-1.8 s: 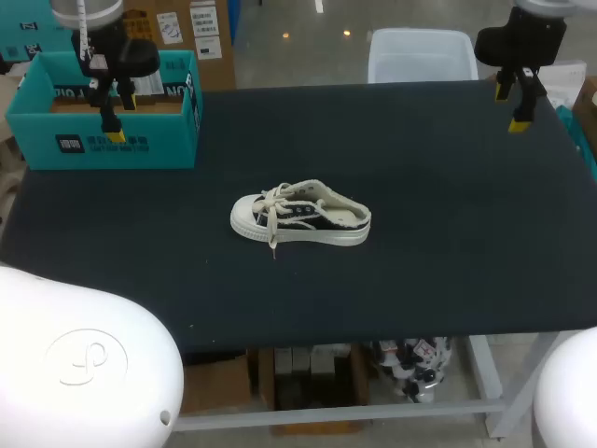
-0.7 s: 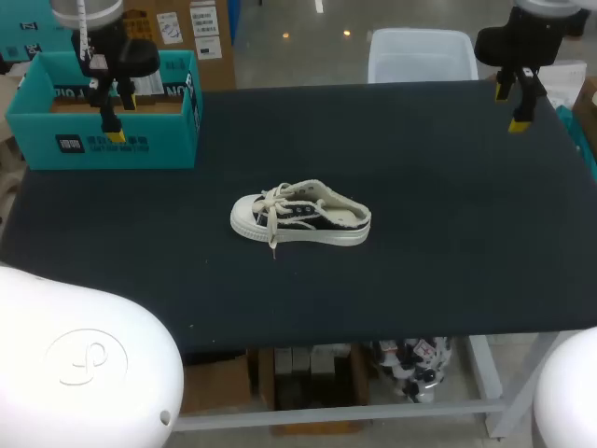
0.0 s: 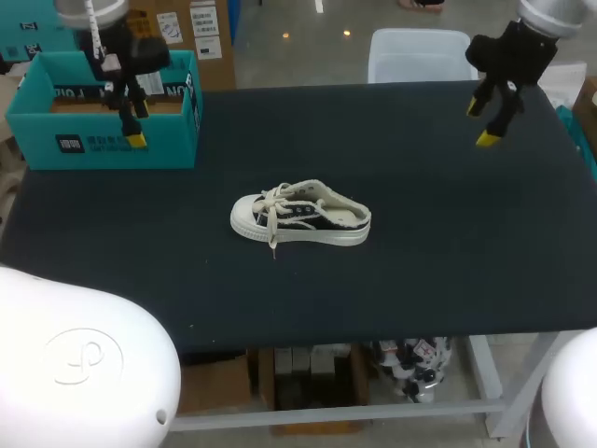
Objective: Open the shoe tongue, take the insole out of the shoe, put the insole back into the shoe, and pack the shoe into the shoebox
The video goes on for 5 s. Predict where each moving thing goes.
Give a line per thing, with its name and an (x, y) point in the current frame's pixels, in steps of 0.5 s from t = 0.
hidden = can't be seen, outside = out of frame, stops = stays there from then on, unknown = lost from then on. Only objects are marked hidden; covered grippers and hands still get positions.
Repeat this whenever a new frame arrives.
robot's left gripper: (142, 124) (163, 127) (166, 130) (188, 139) (205, 143) (216, 143) (234, 151) (243, 156) (245, 158) (253, 162) (280, 167)
robot's right gripper: (480, 124) (449, 155) (442, 163) (425, 177) (394, 195) (377, 210) (369, 217) (359, 223) (356, 226) stops

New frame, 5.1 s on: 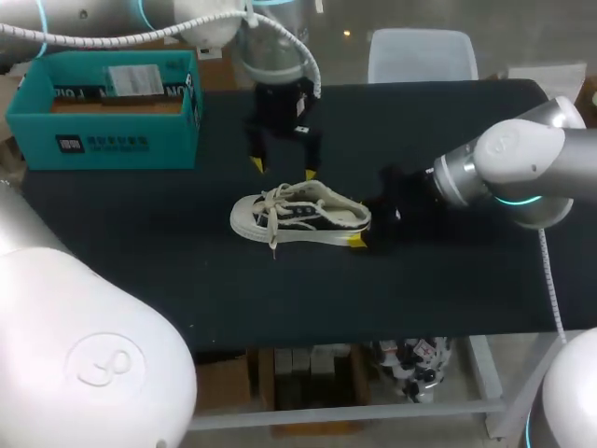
robot's left gripper: (286, 168) (305, 179) (315, 194) (311, 205) (304, 199) (278, 183) (247, 180) (253, 166) (281, 161) (282, 164) (294, 174)

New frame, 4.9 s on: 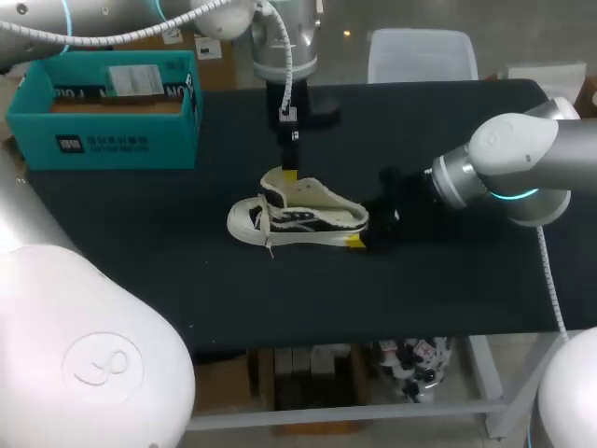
robot's left gripper: (293, 172) (300, 179) (309, 185) (310, 203) (310, 220) (306, 226) (304, 227) (303, 227) (302, 222) (303, 217) (303, 214)

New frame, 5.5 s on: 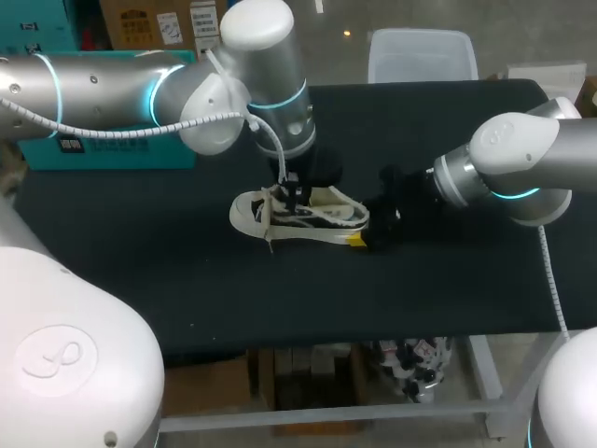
blue and white insole: (302, 207) (313, 197) (323, 187) (334, 177) (338, 153) (321, 137) (276, 139) (238, 147) (214, 155) (201, 159) (197, 164)
robot's left gripper: (307, 205) (314, 189) (317, 174) (328, 158) (326, 135) (311, 124) (254, 127) (218, 138) (193, 148) (182, 153) (176, 157)
robot's right gripper: (356, 227) (356, 228) (356, 228) (356, 228) (362, 224) (381, 194) (358, 166) (336, 169) (321, 180) (314, 186) (316, 185)

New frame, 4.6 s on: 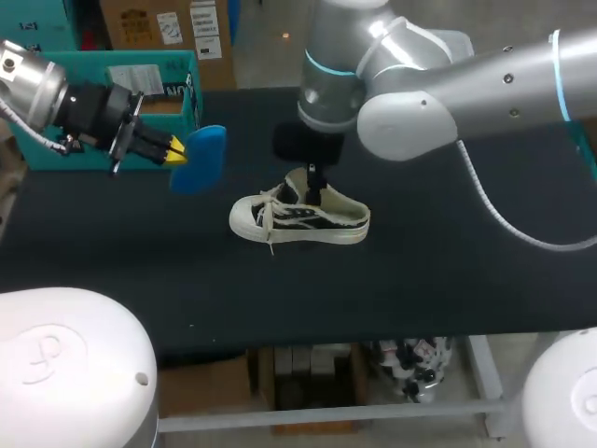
black and white canvas shoe: (299, 213) (299, 213) (311, 202) (325, 194) (327, 196) (321, 203) (316, 215) (312, 220) (319, 220) (325, 224) (326, 226)
blue and white insole: (200, 160) (196, 165) (206, 163) (219, 163) (227, 158) (246, 166) (255, 170) (258, 175) (262, 179) (267, 189) (271, 206)
robot's left gripper: (181, 154) (178, 158) (188, 152) (204, 149) (210, 141) (231, 150) (242, 155) (244, 162) (247, 165) (253, 174) (257, 191)
robot's right gripper: (312, 187) (319, 182) (328, 173) (342, 170) (344, 178) (340, 184) (336, 199) (325, 210) (339, 207) (351, 206) (362, 210)

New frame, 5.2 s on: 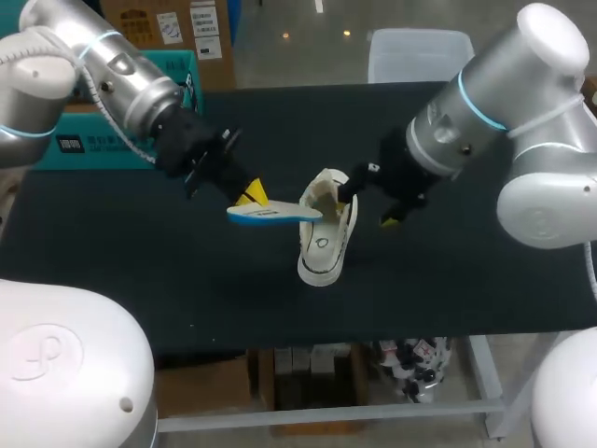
blue and white insole: (272, 214) (277, 219) (282, 225) (286, 228) (292, 229) (299, 233) stops
robot's left gripper: (258, 198) (261, 203) (267, 215) (272, 216) (276, 216) (284, 221) (287, 220) (287, 223) (280, 218) (295, 218) (301, 217)
robot's right gripper: (366, 213) (372, 211) (381, 209) (373, 216) (356, 229) (343, 232) (334, 235) (332, 234) stops

